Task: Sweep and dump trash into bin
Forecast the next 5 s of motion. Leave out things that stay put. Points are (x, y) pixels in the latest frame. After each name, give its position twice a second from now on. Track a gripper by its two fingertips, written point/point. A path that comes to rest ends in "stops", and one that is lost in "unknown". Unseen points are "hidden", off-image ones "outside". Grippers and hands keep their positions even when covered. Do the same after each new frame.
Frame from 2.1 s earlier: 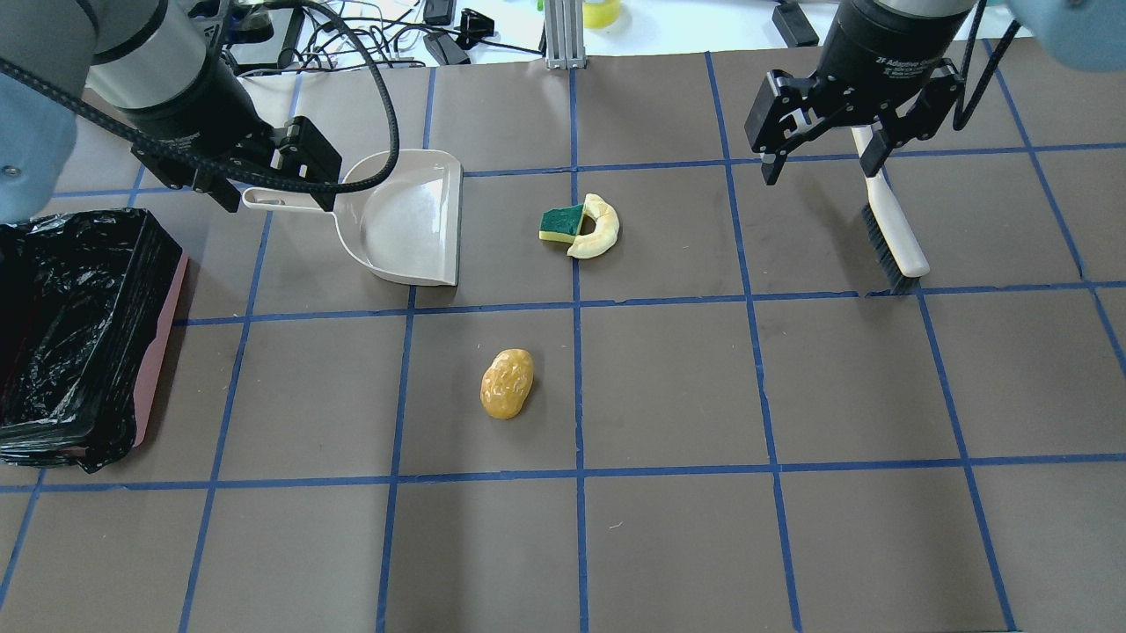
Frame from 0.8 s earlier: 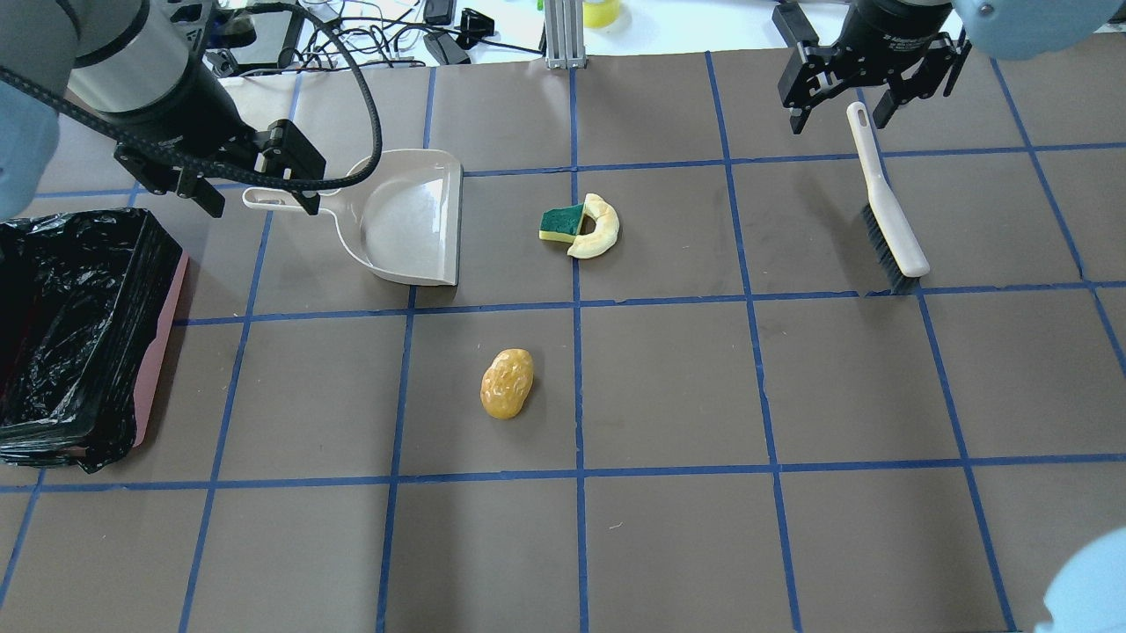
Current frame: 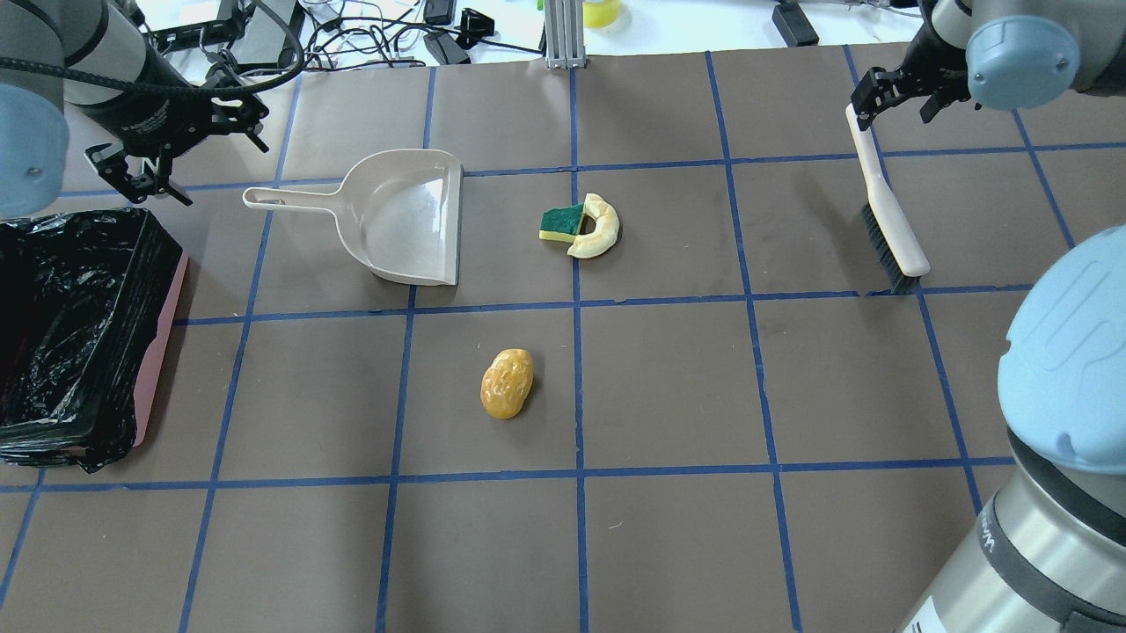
beige dustpan: (387, 215) (387, 215) (387, 215) (387, 215) (387, 215) (387, 215) (387, 216) (390, 213) (410, 211) (431, 209) (427, 209)
white brush with black bristles: (889, 209) (889, 209) (889, 209) (889, 209) (889, 209) (884, 211) (868, 193) (823, 172) (746, 167) (688, 182) (658, 187)
robot's left gripper: (192, 201)/(261, 153) (206, 219)/(260, 167) (245, 210)/(280, 156) (277, 214)/(297, 160) (280, 221)/(298, 170) (283, 225)/(299, 178) (292, 211)/(297, 192) (292, 199)/(298, 180) (318, 193)/(324, 173) (333, 204)/(336, 184) (330, 209)/(332, 189)
robot's right gripper: (862, 126)/(921, 120) (848, 139)/(902, 133) (840, 147)/(890, 142) (843, 149)/(882, 145) (843, 151)/(871, 148) (846, 150)/(862, 149) (839, 134)/(856, 132) (797, 107)/(815, 107) (732, 103)/(750, 105) (689, 115)/(706, 118) (665, 120)/(682, 123)

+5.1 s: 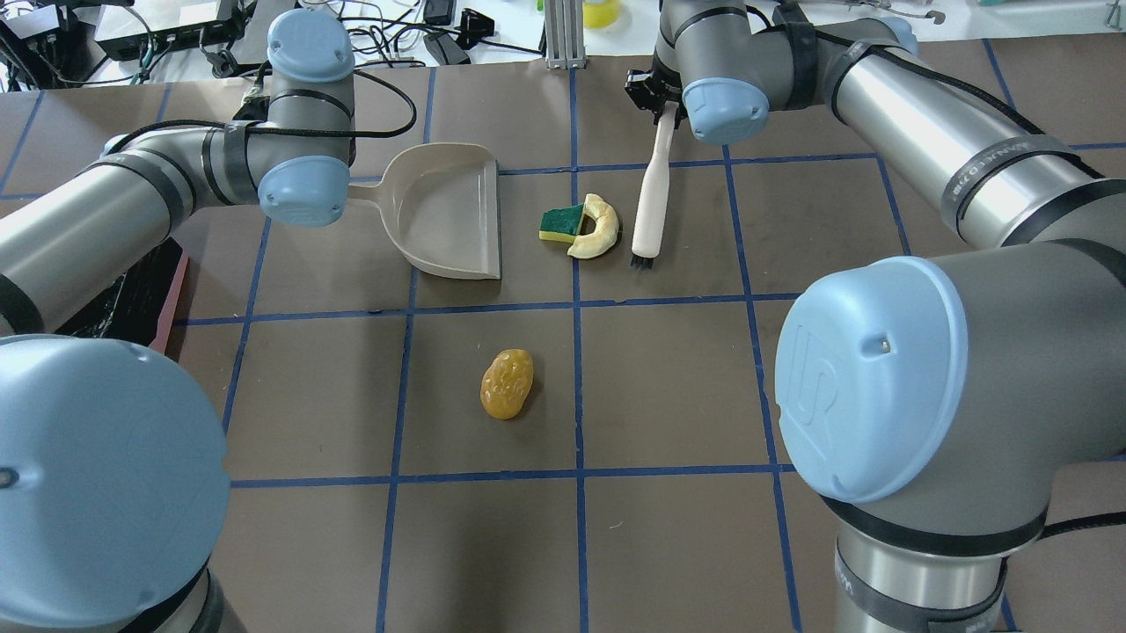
beige dustpan: (426, 209) (426, 209) (426, 209) (426, 209) (426, 209) (426, 209) (426, 209) (432, 209) (433, 216) (388, 254) (376, 298)
white brush with black bristles: (651, 188) (624, 196) (600, 202) (569, 194) (525, 188) (495, 192) (507, 195) (559, 195) (609, 228) (620, 277) (606, 310)
green and yellow sponge: (561, 223) (558, 223) (536, 218) (505, 212) (470, 199) (437, 179) (433, 179) (439, 177) (443, 184) (402, 220) (392, 260)
pale curved bread piece: (596, 229) (592, 228) (568, 226) (534, 217) (496, 204) (467, 192) (464, 193) (472, 192) (476, 198) (435, 236) (423, 279)
robot's left gripper: (330, 209)/(332, 190) (331, 211)/(333, 192) (331, 211)/(333, 192) (330, 211)/(332, 192) (331, 211)/(333, 192) (330, 211)/(332, 192) (330, 210)/(332, 191) (331, 206)/(334, 186) (340, 221)/(342, 202) (278, 250)/(284, 230) (265, 296)/(272, 274)
robot's right gripper: (658, 121)/(675, 125) (635, 130)/(651, 134) (615, 140)/(631, 145) (587, 128)/(603, 133) (541, 120)/(556, 125) (515, 123)/(531, 129) (528, 125)/(544, 130) (585, 118)/(603, 123) (628, 157)/(648, 161) (641, 200)/(661, 206) (618, 224)/(638, 230)

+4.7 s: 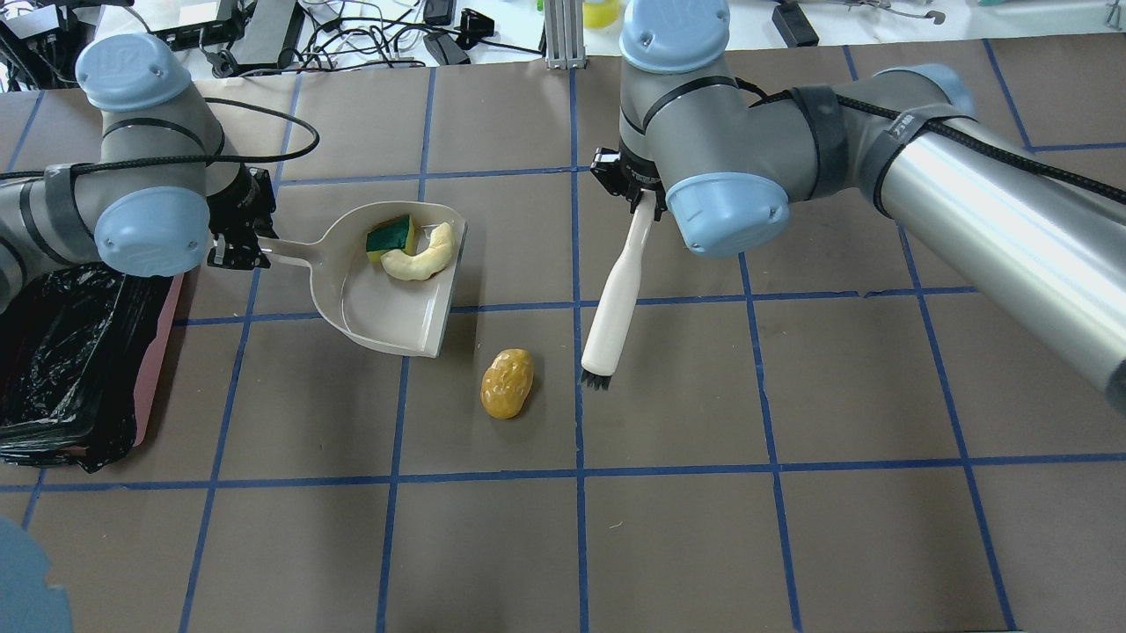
beige dustpan: (373, 273) (378, 317) (388, 338) (399, 355) (408, 371) (408, 370) (408, 370) (408, 369) (409, 368) (413, 364) (420, 358)
white brush with black bristles: (617, 292) (599, 324) (587, 334) (576, 341) (563, 348) (532, 345) (500, 342) (473, 340) (486, 347) (504, 350) (555, 328)
green and yellow sponge: (389, 237) (394, 277) (401, 297) (410, 314) (416, 329) (411, 329) (406, 330) (402, 331) (409, 334) (416, 333) (423, 326)
pale curved bread piece: (420, 255) (425, 296) (435, 316) (445, 333) (452, 348) (440, 346) (428, 344) (417, 343) (425, 350) (432, 350) (439, 342)
yellow-brown potato: (507, 383) (507, 383) (507, 383) (507, 383) (504, 382) (483, 375) (461, 367) (440, 362) (418, 390) (407, 403) (414, 397)
robot's left gripper: (266, 266)/(274, 246) (270, 313)/(276, 291) (281, 356)/(284, 333) (284, 373)/(288, 350) (298, 376)/(302, 352) (300, 374)/(304, 351) (300, 373)/(304, 350) (300, 372)/(304, 349) (300, 372)/(304, 348) (302, 370)/(306, 346) (311, 360)/(315, 337)
robot's right gripper: (636, 210)/(656, 215) (613, 238)/(633, 243) (606, 258)/(625, 262) (589, 261)/(608, 266) (583, 261)/(602, 265) (568, 263)/(586, 267) (543, 255)/(560, 260) (507, 259)/(523, 266) (506, 265)/(523, 271) (526, 267)/(543, 272) (556, 249)/(574, 252)

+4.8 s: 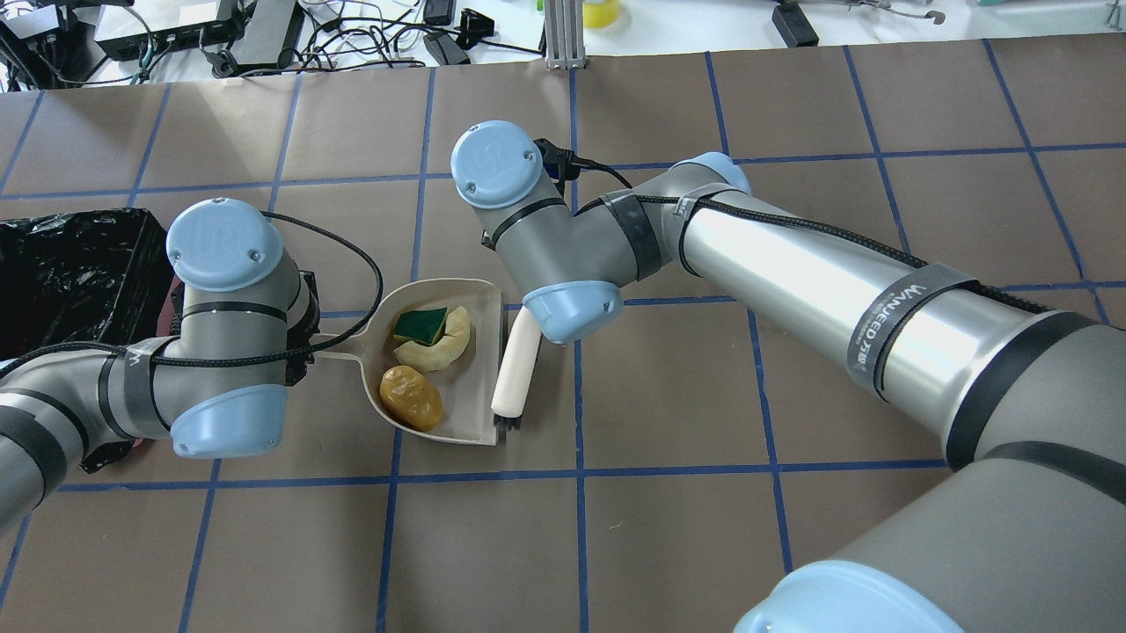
beige dustpan: (417, 359) (426, 355) (415, 318) (350, 253) (223, 230) (143, 238) (72, 251) (7, 264) (3, 260) (3, 241) (2, 216)
white brush with black bristles: (521, 346) (632, 284) (768, 230) (887, 202) (913, 175) (913, 175) (910, 180) (906, 184) (901, 187) stops
green and yellow sponge: (420, 327) (429, 325) (419, 288) (355, 225) (235, 197) hidden hidden hidden hidden (16, 258) (12, 248)
pale curved bread piece: (436, 343) (446, 340) (437, 303) (375, 240) (253, 216) (164, 226) (82, 242) (5, 257) (3, 258) (42, 287) (83, 317)
yellow-brown potato: (412, 397) (421, 395) (408, 357) (335, 295) (196, 269) hidden hidden hidden hidden (100, 334) (98, 338)
robot's left gripper: (309, 361)/(313, 338) (317, 362)/(321, 339) (309, 334)/(313, 311) (233, 266)/(238, 243) (100, 223)/(109, 199) outside outside outside outside outside outside
robot's right gripper: (540, 261)/(558, 264) (619, 208)/(638, 210) (746, 149)/(766, 149) (848, 122)/(867, 120) (881, 98)/(900, 96) (885, 103)/(903, 102) (882, 108)/(899, 107) (878, 115)/(895, 114) (872, 118)/(889, 117) (869, 124)/(886, 123) (867, 125)/(887, 125)

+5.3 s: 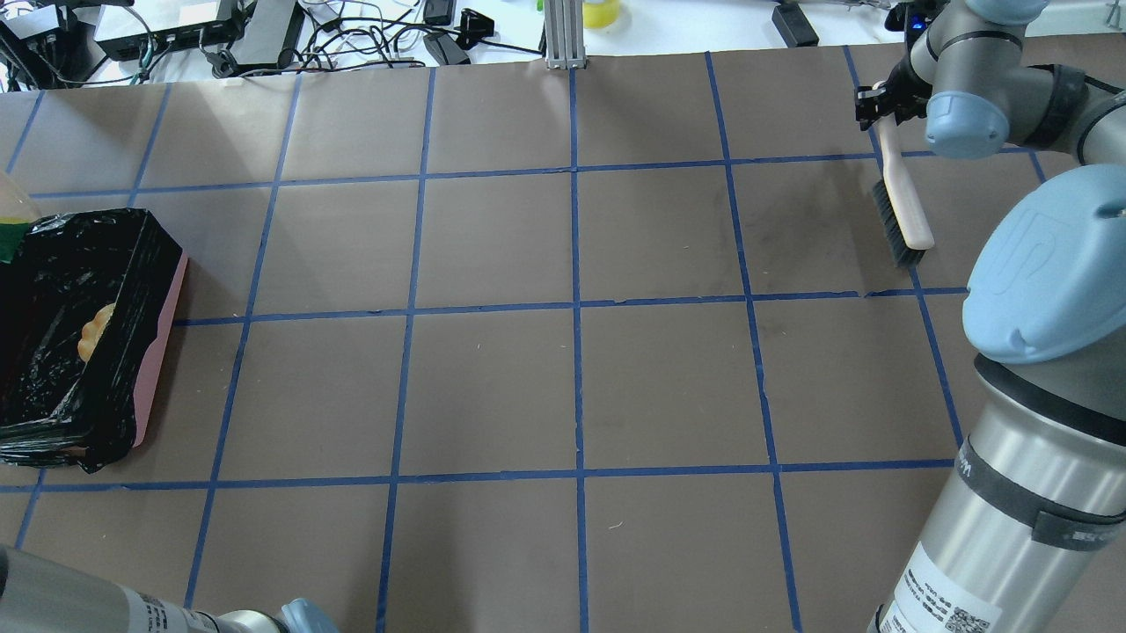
beige dustpan: (0, 202) (0, 204) (2, 205) (8, 206) (34, 206) (104, 200) (208, 197) (296, 194) (347, 196) (371, 199) (379, 203)
green and yellow sponge: (9, 239) (20, 255) (32, 290) (39, 308) stops
robot's left gripper: outside outside outside outside outside outside (84, 123)/(103, 102) (181, 157)/(192, 135) (248, 183)/(255, 162) (273, 197)/(277, 177) (282, 206)/(284, 187)
robot's right gripper: (864, 126)/(890, 125) (862, 124)/(896, 123) (859, 121)/(906, 119) (865, 116)/(914, 114) (868, 106)/(926, 105) (802, 117)/(878, 111) (788, 135)/(877, 124) (798, 151)/(888, 138) (798, 162)/(890, 149) stops

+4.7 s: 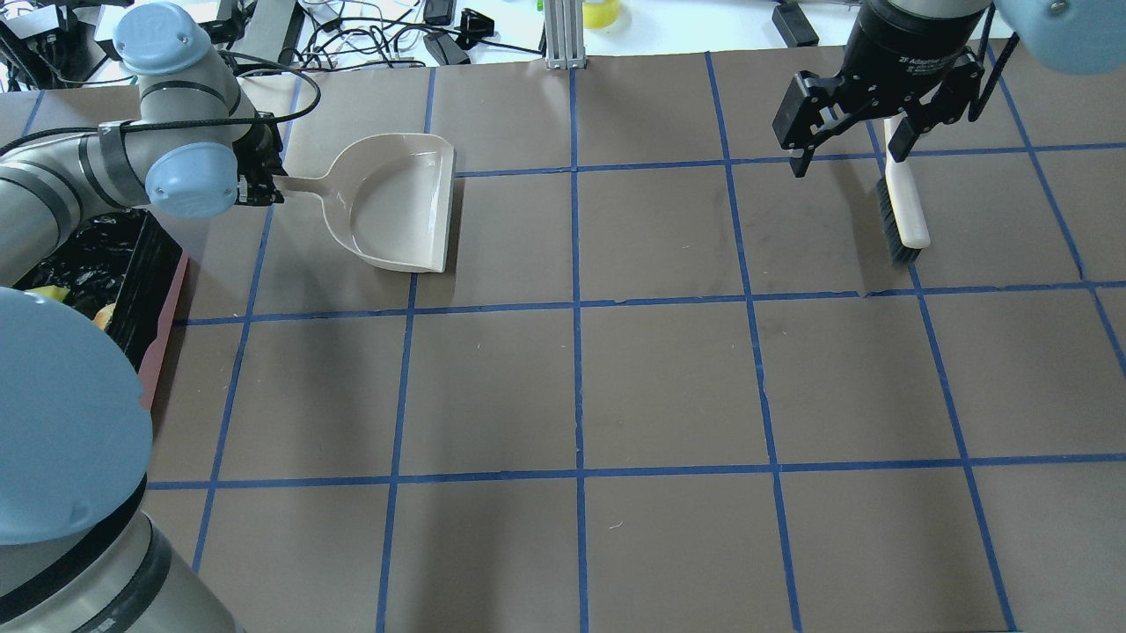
robot's left gripper: (279, 202)/(282, 183) (284, 207)/(286, 188) (288, 211)/(292, 192) (289, 213)/(293, 194) (290, 213)/(294, 195) (289, 214)/(294, 192) (296, 202)/(305, 164) (300, 167)/(323, 127) (281, 134)/(339, 98) (266, 154)/(338, 133) (211, 175)/(296, 163)

